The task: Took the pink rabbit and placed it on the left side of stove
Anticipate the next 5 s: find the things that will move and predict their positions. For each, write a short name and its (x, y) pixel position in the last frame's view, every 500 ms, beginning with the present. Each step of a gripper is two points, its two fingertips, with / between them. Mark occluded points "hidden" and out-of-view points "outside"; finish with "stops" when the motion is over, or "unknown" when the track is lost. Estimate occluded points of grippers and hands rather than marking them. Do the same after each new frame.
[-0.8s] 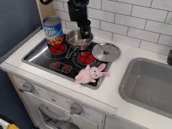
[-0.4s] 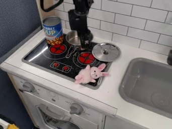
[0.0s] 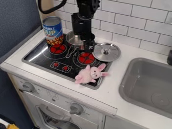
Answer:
pink plush rabbit: (91, 74) (91, 74) (91, 74) (91, 74) (92, 69) (94, 57) (77, 43) (57, 34) (44, 45) (45, 48) (45, 49)
black robot gripper: (89, 53)/(84, 41) (91, 66)/(85, 54) (90, 78)/(85, 65) (86, 85)/(83, 73) (86, 79)/(84, 73) (88, 66)/(86, 61) (72, 53)/(70, 48) (53, 45)/(51, 40) (40, 54)/(38, 50) (43, 56)/(40, 51) (46, 54)/(38, 47)

